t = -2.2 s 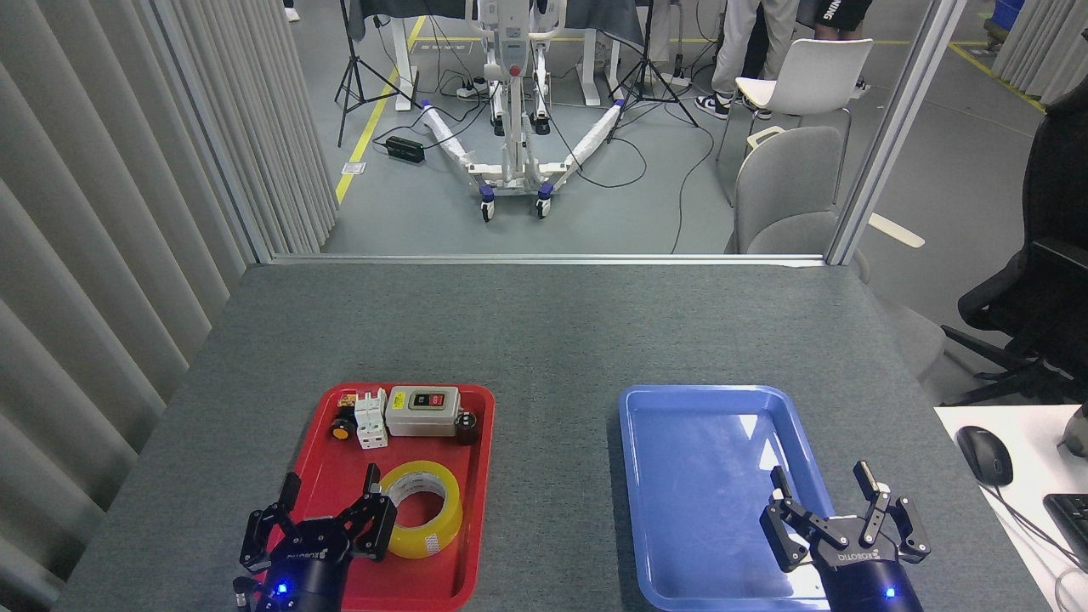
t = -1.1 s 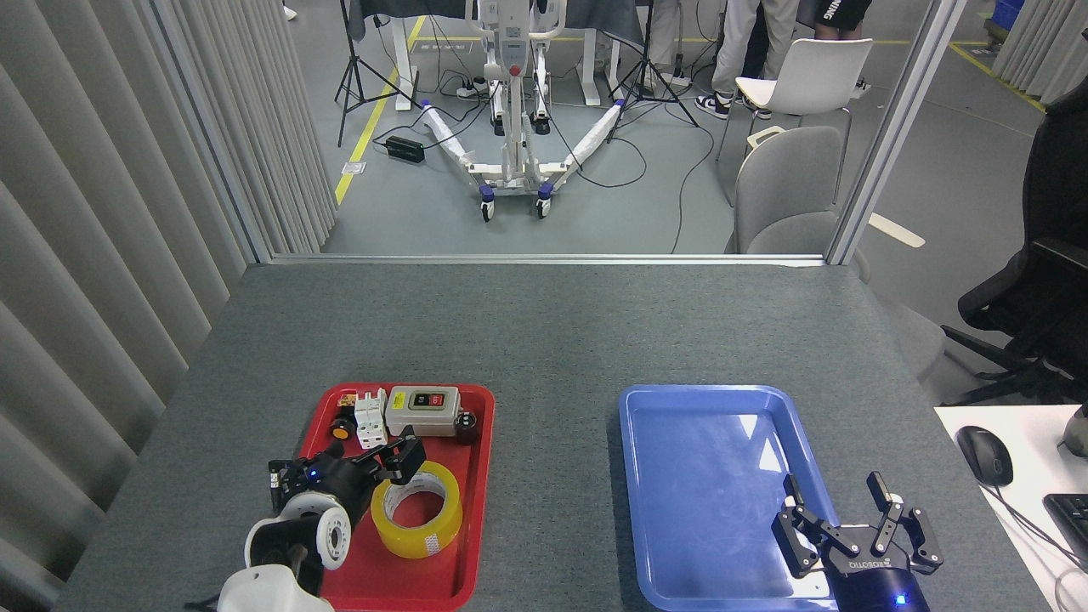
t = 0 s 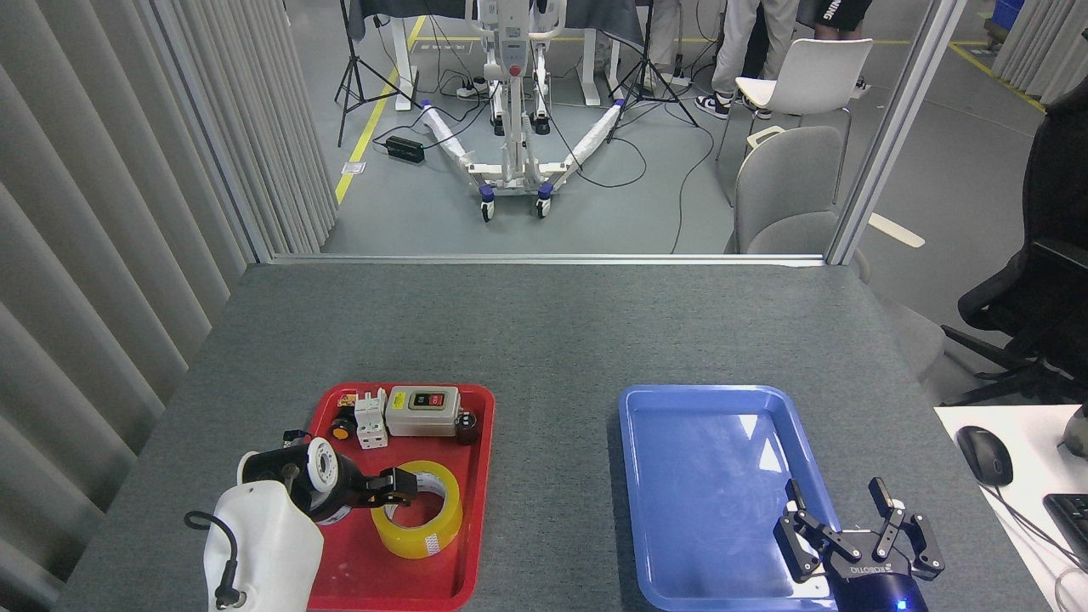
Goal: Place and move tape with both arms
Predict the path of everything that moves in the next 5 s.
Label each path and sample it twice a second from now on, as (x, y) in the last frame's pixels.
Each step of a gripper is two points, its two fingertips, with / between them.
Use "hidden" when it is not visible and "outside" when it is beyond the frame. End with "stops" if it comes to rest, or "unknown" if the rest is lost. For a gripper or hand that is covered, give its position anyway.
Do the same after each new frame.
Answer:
yellow tape roll: (418, 508) (418, 508) (418, 508) (413, 503) (402, 476) (399, 445) (464, 510) (511, 570) (551, 586) (540, 556) (534, 554)
robot's left gripper: (339, 506)/(404, 493) (359, 510)/(422, 497) (355, 514)/(414, 502) (373, 495)/(384, 493) (375, 478)/(375, 478) (370, 436)/(370, 436) (468, 503)/(468, 503) (519, 584)/(519, 584) (557, 595)/(557, 595) (556, 554)/(556, 554) (554, 549)/(554, 549)
robot's right gripper: (868, 481)/(791, 484) (867, 486)/(791, 489) (865, 489)/(789, 491) (861, 489)/(785, 491) (859, 488)/(783, 491) (860, 465)/(783, 468) (842, 449)/(768, 455) (820, 459)/(750, 473) (723, 527)/(693, 580) (650, 507)/(634, 576) (616, 507)/(607, 558)

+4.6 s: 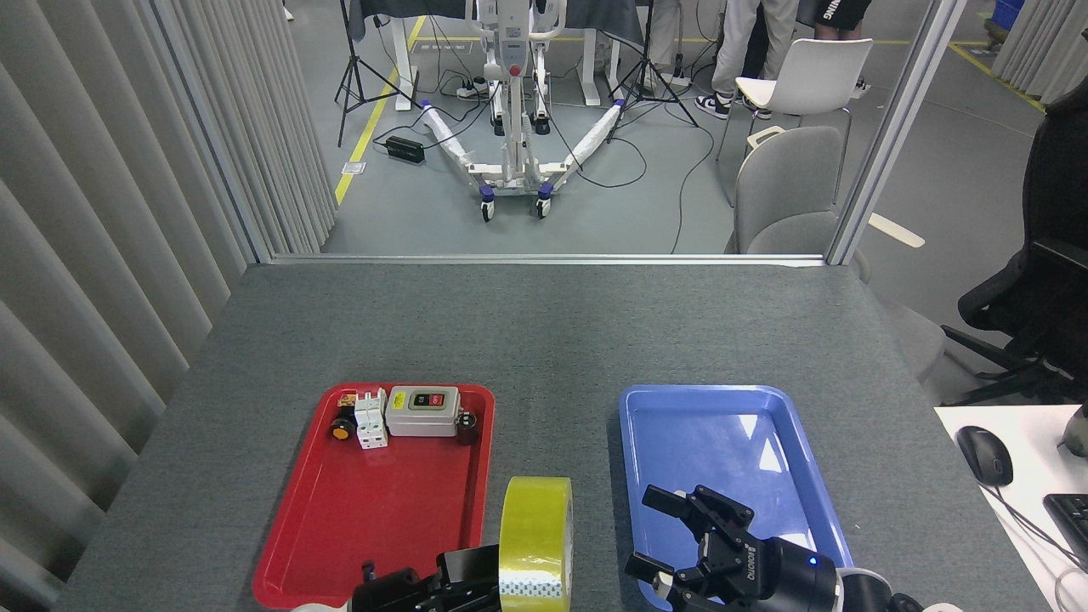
yellow tape roll: (536, 547) (534, 557) (536, 569) (538, 582) (549, 599) (556, 604) stops
robot's left gripper: (556, 553)/(556, 553) (554, 551)/(554, 551) (554, 560)/(554, 560) (555, 568)/(555, 568) (563, 590)/(563, 590) (566, 597)/(566, 597) (566, 599)/(566, 599) (566, 598)/(566, 598) (561, 599)/(563, 605) (542, 584)/(542, 595) (538, 584)/(538, 595)
robot's right gripper: (644, 497)/(630, 561) (612, 506)/(606, 555) (578, 490)/(570, 539) (553, 518)/(543, 569) (542, 532)/(534, 573) (538, 560)/(533, 588) (538, 573)/(534, 590) (537, 578)/(535, 589) (542, 582)/(541, 587) stops

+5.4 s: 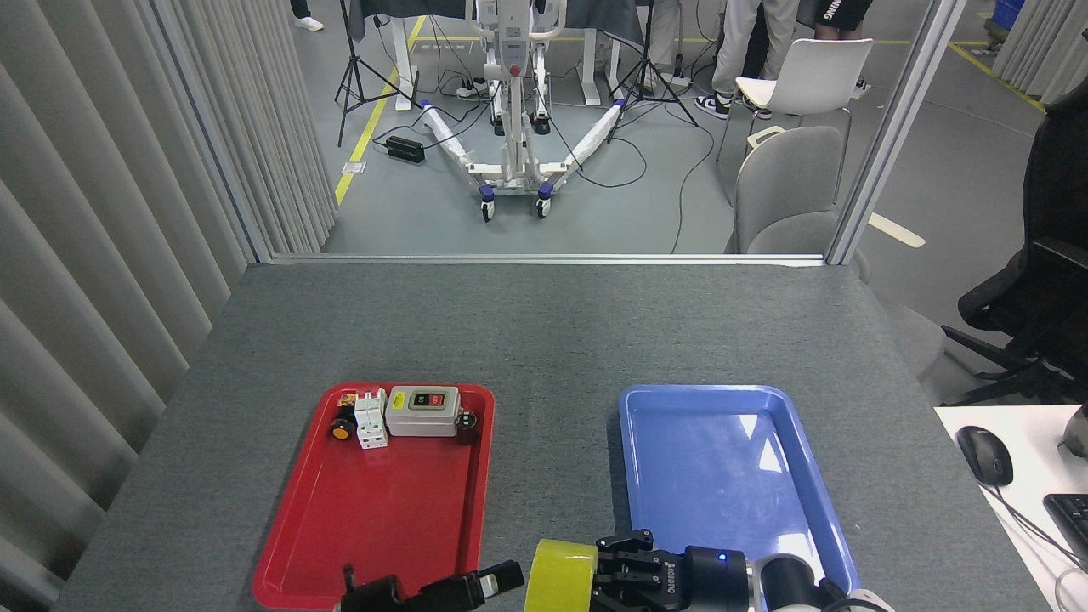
yellow tape roll: (559, 602) (672, 537) (749, 495) (754, 485) (745, 471) (730, 478) (729, 477) (726, 476) (715, 479) stops
robot's left gripper: (517, 566)/(521, 572) (423, 486)/(441, 485) (304, 418)/(385, 409) (320, 434)/(396, 425) (331, 445)/(405, 440) (336, 448)/(409, 444) (338, 444)/(410, 441) (357, 442)/(429, 442) (355, 444)/(427, 444) (361, 459)/(432, 460) (363, 463)/(434, 464)
robot's right gripper: (547, 573)/(545, 578) (689, 502)/(688, 505) (770, 469)/(768, 469) (781, 488)/(778, 487) (764, 488)/(762, 487) (757, 495)/(749, 493) (760, 493)/(745, 488) (761, 494)/(741, 488) (756, 494)/(730, 486) (759, 470)/(716, 461) (823, 448)/(774, 447)

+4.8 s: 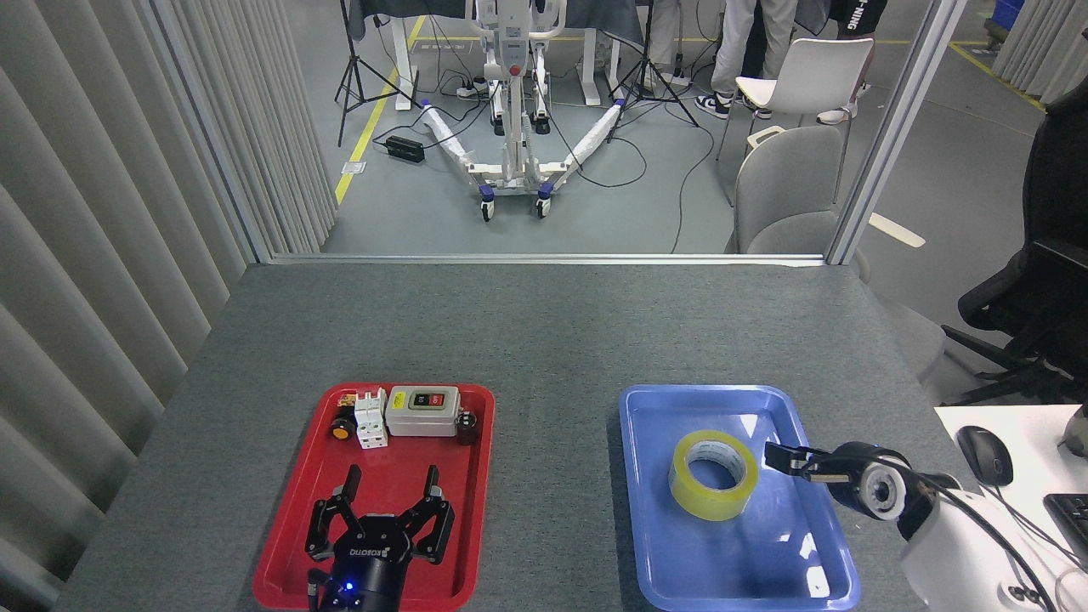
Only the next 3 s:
robot's right gripper: (813, 455)/(765, 450) (861, 398)/(798, 411) (908, 475)/(825, 476) (906, 503)/(825, 503) (874, 487)/(798, 490) (868, 491)/(795, 489) (869, 498)/(797, 496)

